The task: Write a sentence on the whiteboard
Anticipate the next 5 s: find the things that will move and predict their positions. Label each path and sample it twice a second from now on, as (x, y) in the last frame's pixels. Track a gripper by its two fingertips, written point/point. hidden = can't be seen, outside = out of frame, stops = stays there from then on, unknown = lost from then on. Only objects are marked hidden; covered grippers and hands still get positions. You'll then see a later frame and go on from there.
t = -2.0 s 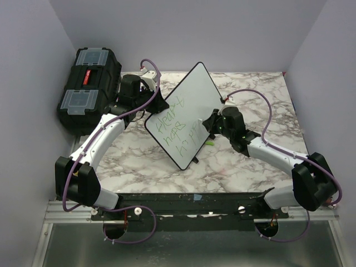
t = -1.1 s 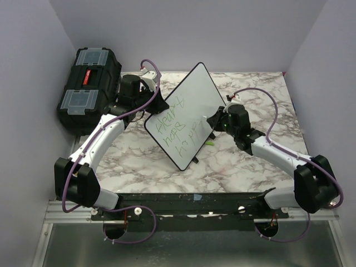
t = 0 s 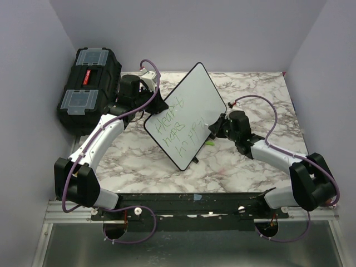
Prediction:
white marker: (212, 128) (211, 126) (209, 118) (209, 117) (212, 122) (214, 128) (216, 127) (219, 121) (215, 123) (215, 123) (218, 119)
robot's right gripper: (209, 127)/(211, 127) (208, 125)/(210, 125) (206, 117)/(207, 117) (207, 116)/(208, 116) (209, 123)/(211, 123) (211, 129)/(213, 129) (215, 126)/(216, 126) (216, 120)/(217, 121) (213, 123)/(214, 123) (212, 123)/(213, 123) (216, 117)/(217, 118)

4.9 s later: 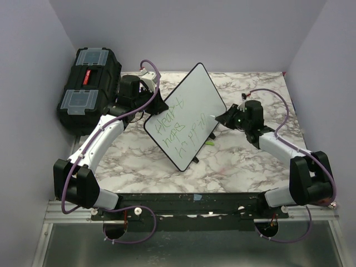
white marker: (219, 119) (217, 117) (218, 113) (218, 114) (218, 118) (221, 115) (222, 110) (221, 108) (220, 107) (221, 111) (222, 113)
robot's right gripper: (216, 118)/(217, 119) (214, 117)/(215, 117) (215, 112)/(216, 112) (215, 112)/(216, 113) (215, 120)/(216, 120) (218, 113)/(219, 113) (221, 108)/(222, 108) (219, 103)/(221, 103) (217, 107)/(218, 107) (217, 112)/(218, 112) (219, 113)/(220, 114)

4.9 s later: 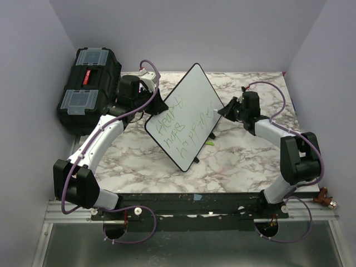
white marker: (222, 112) (222, 117) (226, 109) (226, 106) (225, 105) (224, 106) (225, 109) (227, 111) (226, 117) (236, 105) (236, 109)
robot's right gripper: (218, 112)/(220, 113) (219, 117)/(220, 118) (224, 108)/(225, 109) (224, 103)/(225, 104) (222, 105)/(223, 105) (220, 107)/(221, 108) (221, 110)/(222, 110) (223, 112)/(224, 112) (223, 117)/(224, 118) (233, 103)/(234, 104) (233, 108)/(234, 109)

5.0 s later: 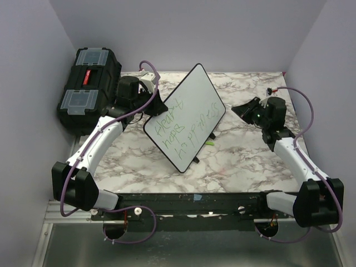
whiteboard: (187, 118) (185, 122) (185, 122) (185, 121) (184, 122) (182, 124) stops
white marker: (236, 109) (236, 110) (235, 114) (235, 114) (235, 114) (235, 114) (236, 113) (237, 109) (242, 99) (249, 88) (250, 87)
robot's left gripper: (166, 108)/(167, 108) (164, 112)/(165, 112) (161, 113)/(163, 113) (161, 113)/(163, 113) (157, 115)/(161, 116) (153, 119)/(158, 120) (151, 118)/(159, 119) (149, 116)/(162, 119) (182, 114)/(191, 126) (207, 130)/(209, 140) (214, 139)/(213, 147)
robot's right gripper: (233, 108)/(234, 109) (234, 109)/(235, 110) (233, 113)/(234, 113) (233, 113)/(234, 114) (233, 114)/(234, 114) (233, 114)/(233, 114) (232, 114)/(233, 115) (232, 114)/(233, 115) (240, 94)/(241, 94) (248, 83)/(250, 84) (249, 83)/(250, 84)

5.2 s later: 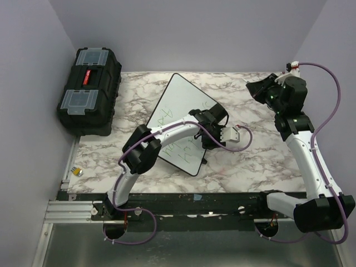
white marker: (251, 86) (250, 87) (249, 88) (249, 90) (248, 91) (248, 91) (247, 92) (247, 92) (246, 91) (240, 92) (232, 96)
green marker cap: hidden hidden hidden hidden hidden hidden hidden hidden (214, 132) (201, 107) (191, 90)
robot's left gripper: (212, 142)/(212, 149) (212, 141)/(212, 150) (212, 142)/(213, 151) (212, 146)/(213, 151) (212, 146)/(213, 151) (209, 147)/(210, 152) (206, 149)/(207, 151) (209, 153)/(209, 155) (216, 133)/(217, 134) (202, 106)/(203, 107) (191, 87)/(191, 87)
robot's right gripper: (249, 84)/(250, 85) (249, 85)/(250, 86) (248, 87)/(249, 87) (247, 88)/(248, 89) (246, 90)/(247, 90) (246, 90)/(247, 90) (245, 90)/(247, 91) (245, 91)/(246, 92) (247, 89)/(248, 90) (236, 92)/(237, 92) (231, 97)/(231, 97)

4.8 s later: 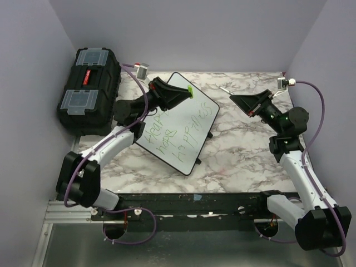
white marker: (232, 95) (231, 96) (226, 97) (212, 101) (207, 102) (205, 102) (204, 102) (202, 103) (201, 103) (199, 102) (196, 97)
green marker cap: (190, 92) (193, 87) (194, 86) (190, 87) (186, 90) (184, 93) (185, 93) (186, 94) (187, 94) (187, 93) (187, 87)
robot's left gripper: (191, 91)/(191, 91) (192, 85)/(192, 85) (193, 85)/(193, 85) (191, 85)/(191, 84) (185, 88)/(185, 86) (184, 94)/(184, 92) (184, 94)/(184, 92) (188, 95)/(187, 94) (189, 95)/(189, 94) (189, 96)/(189, 94) (190, 88)/(189, 87)
robot's right gripper: (232, 95)/(232, 95) (230, 99)/(229, 99) (227, 96)/(227, 95) (208, 102)/(208, 101) (203, 103)/(204, 102) (204, 103)/(205, 101) (202, 103)/(203, 102) (200, 104)/(201, 103) (199, 103)/(200, 102) (194, 101)/(195, 100) (192, 95)/(194, 94)

